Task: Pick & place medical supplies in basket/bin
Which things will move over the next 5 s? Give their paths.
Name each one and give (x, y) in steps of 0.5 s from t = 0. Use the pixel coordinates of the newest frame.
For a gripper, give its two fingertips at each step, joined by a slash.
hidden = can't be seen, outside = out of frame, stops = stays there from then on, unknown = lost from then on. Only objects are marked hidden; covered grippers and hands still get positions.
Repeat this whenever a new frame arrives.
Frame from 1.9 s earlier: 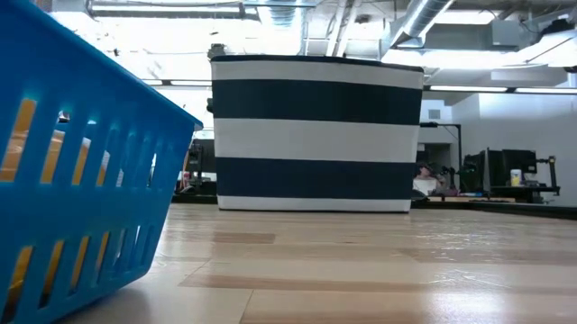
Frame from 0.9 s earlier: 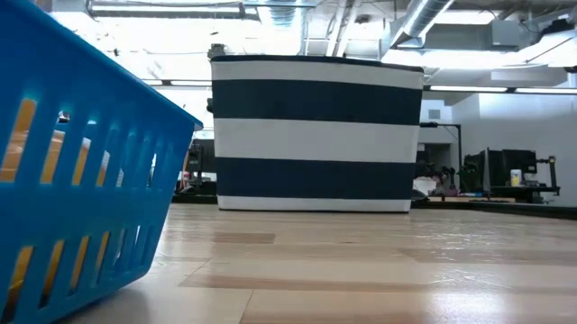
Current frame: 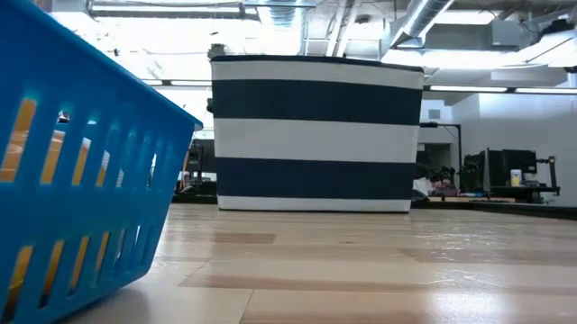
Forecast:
grey patterned hospital gown: hidden hidden hidden hidden (527, 162) (488, 141) (409, 123) (331, 104) (325, 96) (319, 90) (316, 93)
robot's right gripper: outside outside outside outside outside outside outside outside outside outside (297, 68)/(297, 68)

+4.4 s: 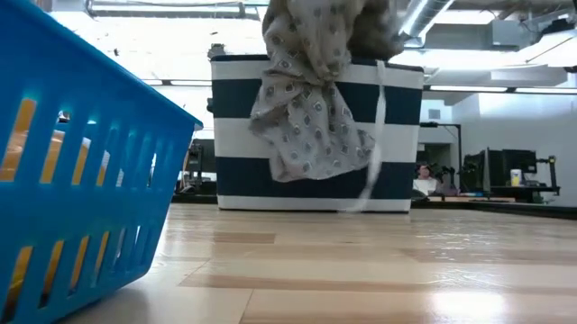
grey patterned hospital gown: (320, 90) (316, 92) (313, 95) (312, 95) (312, 95) (313, 96) (313, 75) (343, 36) (325, 52) hidden hidden
robot's right gripper: outside (295, 49)/(295, 49) (305, 25)/(313, 31) outside (283, 4)/(320, 22) (266, 79)/(304, 89) (292, 38)/(293, 38) outside (292, 61)/(292, 61) (266, 114)/(266, 114) (272, 123)/(272, 123)

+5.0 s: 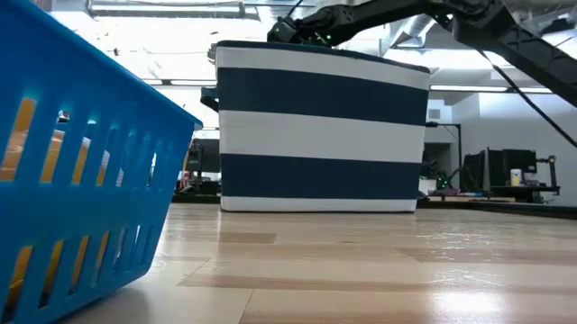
robot's left gripper: outside outside outside outside outside outside (135, 15)/(135, 15) (145, 67)/(145, 67) (146, 82)/(146, 82) (148, 85)/(148, 85) (151, 81)/(151, 81)
robot's right gripper: (272, 123)/(272, 123) (288, 127)/(288, 127) (270, 117)/(276, 120) (287, 75)/(304, 84) outside/(339, 12) outside outside outside outside outside outside

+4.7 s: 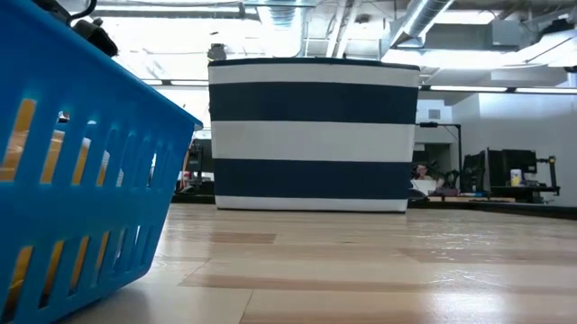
robot's right gripper: outside outside outside (454, 29)/(440, 45) (454, 77)/(447, 89) (457, 89)/(448, 98) (462, 98)/(450, 106) stops

